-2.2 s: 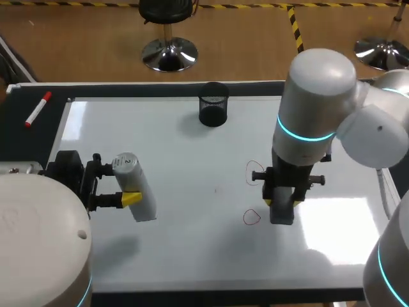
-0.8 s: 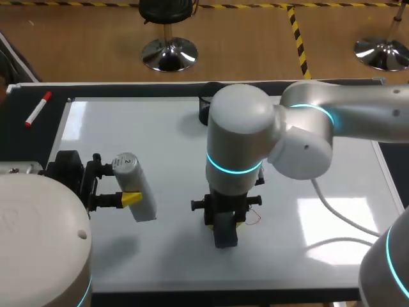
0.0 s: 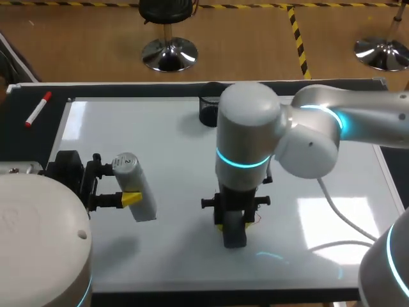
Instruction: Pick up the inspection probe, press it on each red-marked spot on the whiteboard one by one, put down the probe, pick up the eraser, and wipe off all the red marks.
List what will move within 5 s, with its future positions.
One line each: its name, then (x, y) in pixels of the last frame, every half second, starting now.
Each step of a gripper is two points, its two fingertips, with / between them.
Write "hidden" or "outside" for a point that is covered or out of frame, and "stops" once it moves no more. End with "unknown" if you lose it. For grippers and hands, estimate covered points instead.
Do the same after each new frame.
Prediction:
black whiteboard eraser: (233, 224) (250, 216) (271, 213) (274, 217) (257, 217) (243, 217) (247, 216) (260, 216) (280, 215) (298, 213) (311, 207)
robot's right gripper: (224, 228)/(242, 227) (240, 220)/(258, 221) (260, 216)/(279, 218) (267, 219)/(286, 220) (248, 220)/(266, 220) (232, 220)/(251, 219) (234, 220)/(253, 219) (250, 221)/(268, 220) (268, 218)/(286, 219) (287, 217)/(306, 216) (300, 210)/(318, 209)

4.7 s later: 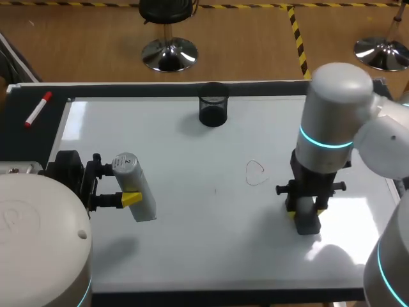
grey cylindrical inspection probe: (135, 187) (135, 187) (135, 187) (136, 187) (139, 185) (154, 176) (179, 162) (199, 154) (215, 149) (230, 145) (244, 142)
black whiteboard eraser: (305, 212) (314, 204) (318, 200) stops
robot's left gripper: (144, 175)/(142, 195) (144, 175)/(142, 195) (144, 175)/(142, 195) (144, 175)/(142, 195) (146, 173)/(144, 193) (163, 164)/(161, 183) (190, 152)/(187, 170) (208, 144)/(205, 161) (223, 138)/(220, 154) (239, 137)/(236, 152) (254, 132)/(250, 147)
robot's right gripper: (293, 215)/(312, 214) (303, 206)/(322, 206) (305, 204)/(324, 203) stops

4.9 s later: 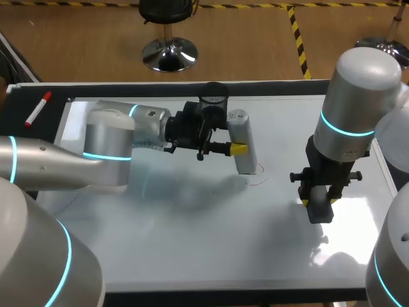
grey cylindrical inspection probe: (242, 142) (252, 141) (254, 143) (256, 145) (257, 146) (257, 147) (256, 147) (256, 147) (256, 147) (257, 148) (258, 142)
robot's left gripper: (251, 133)/(248, 148) (260, 132)/(257, 147) (260, 135)/(257, 149) (264, 137)/(262, 150) (265, 137)/(264, 151) (264, 140)/(263, 154) (264, 141)/(263, 155) (264, 141)/(263, 155) (264, 141)/(262, 155) (264, 141)/(263, 156) (267, 138)/(266, 152)

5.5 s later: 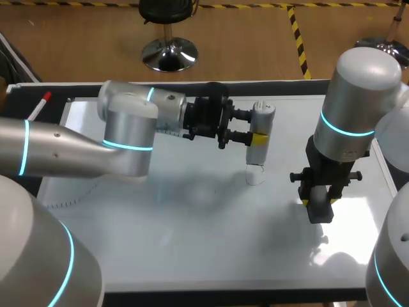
grey cylindrical inspection probe: (260, 133) (258, 131) (240, 124) (220, 119) (199, 117) (179, 118) (160, 125) (151, 127) stops
black whiteboard eraser: (318, 200) (318, 200) (318, 200) (318, 200) (318, 200) (318, 200) (318, 200) (318, 200) (317, 197) (310, 188) (288, 178)
robot's left gripper: (269, 124)/(268, 138) (266, 121)/(265, 136) (251, 114)/(250, 129) (230, 110)/(229, 125) (208, 108)/(207, 123) (187, 109)/(186, 124) (166, 115)/(165, 130) (159, 117)/(158, 133) stops
robot's right gripper: (306, 204)/(324, 203) (306, 204)/(324, 203) (306, 204)/(324, 203) (306, 204)/(324, 203) (306, 204)/(324, 203) (306, 204)/(324, 203) (306, 204)/(324, 203) (306, 204)/(324, 203) (305, 203)/(324, 202) (300, 193)/(319, 192) (277, 181)/(296, 180)

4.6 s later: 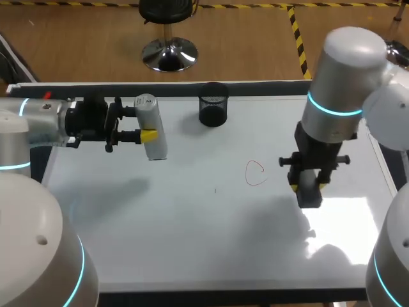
black whiteboard eraser: (307, 185) (284, 177) (257, 175) (240, 174) (233, 172) (230, 171) (235, 170) (249, 170) (264, 166) (277, 164) (270, 162)
robot's right gripper: (296, 190)/(314, 189) (273, 181)/(291, 180) (247, 180)/(265, 178) (229, 180)/(246, 178) (222, 178)/(239, 176) (220, 176)/(236, 175) (224, 176)/(241, 176) (239, 175)/(255, 175) (254, 171)/(270, 173) (268, 168)/(284, 170) (261, 168)/(277, 168)

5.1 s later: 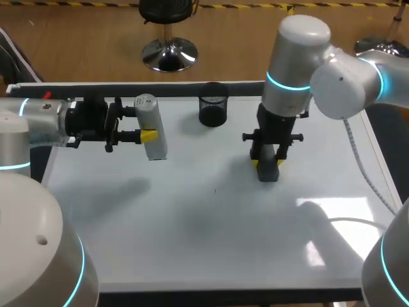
black whiteboard eraser: (267, 161) (253, 163) (249, 164) (261, 165) (272, 166) (287, 164) (305, 166) (314, 168) (323, 169) stops
robot's right gripper: (256, 166)/(273, 166) (241, 166)/(257, 166) (234, 170)/(250, 168) (249, 168)/(265, 167) (262, 171)/(279, 170) (276, 169)/(293, 167) (294, 171)/(311, 169) (309, 171)/(327, 169) (313, 174)/(330, 173) (310, 178)/(327, 178) (310, 178)/(328, 177)

